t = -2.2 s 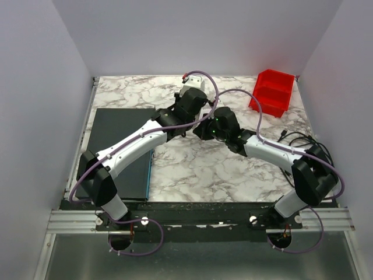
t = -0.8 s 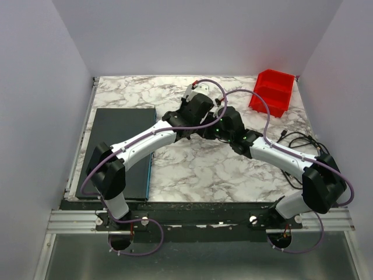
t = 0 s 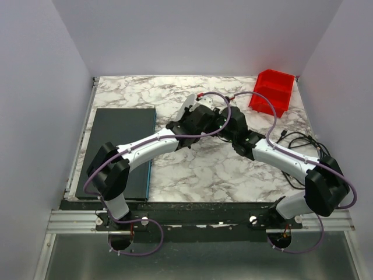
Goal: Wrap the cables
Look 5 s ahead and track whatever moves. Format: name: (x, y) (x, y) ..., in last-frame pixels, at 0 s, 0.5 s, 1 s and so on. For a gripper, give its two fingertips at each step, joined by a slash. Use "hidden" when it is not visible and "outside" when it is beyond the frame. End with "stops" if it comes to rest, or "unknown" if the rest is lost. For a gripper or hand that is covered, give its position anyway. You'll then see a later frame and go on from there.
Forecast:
white plastic spool: (194, 111) (195, 115) (197, 118) (198, 117) stops
robot's left gripper: (185, 119)/(185, 119) (186, 122)/(186, 122) (189, 124)/(189, 124) (192, 123)/(192, 123) stops
robot's right gripper: (195, 123)/(195, 123) (199, 121)/(199, 121) (210, 121)/(210, 121) (217, 138)/(219, 140) (194, 154)/(197, 155) (189, 149)/(193, 150) (187, 148)/(190, 149) (188, 146)/(188, 146) (193, 144)/(193, 144) (200, 135)/(200, 135) (203, 133)/(203, 133)

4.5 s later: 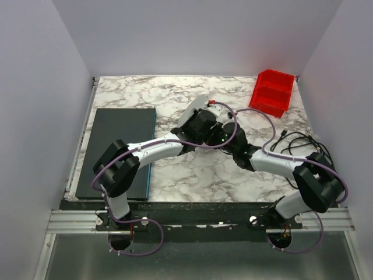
white plastic spool: (198, 114) (198, 115) (198, 115) (198, 118) (197, 123) stops
robot's left gripper: (191, 119)/(191, 119) (192, 120)/(192, 120) (195, 122)/(195, 122) (196, 126)/(196, 126) (199, 133)/(199, 133) stops
robot's right gripper: (200, 135)/(200, 135) (203, 133)/(203, 133) (207, 133)/(207, 133) (209, 136)/(209, 136) (209, 144)/(209, 144) (208, 147)/(209, 147) (208, 145)/(209, 146) (209, 146)/(209, 146) (209, 146)/(209, 146) (210, 143)/(210, 143) (211, 136)/(211, 136)

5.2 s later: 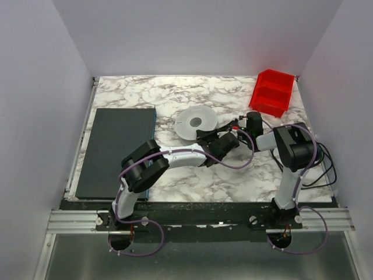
robot's left gripper: (199, 135)/(199, 135) (200, 137)/(200, 137) (199, 138)/(199, 138) (200, 138)/(200, 138) (201, 141)/(203, 146) (201, 140)/(209, 150) (201, 138)/(214, 152) (200, 139)/(214, 153) (197, 120)/(215, 131) (171, 125)/(192, 128) (166, 127)/(187, 128)
robot's right gripper: (211, 133)/(211, 133) (209, 131)/(210, 132) (211, 126)/(212, 129) (218, 123)/(218, 128) (229, 122)/(231, 128) (231, 124)/(234, 129) (232, 120)/(236, 127) (233, 116)/(240, 125) (236, 111)/(246, 122) (228, 115)/(243, 122) (231, 116)/(247, 124)

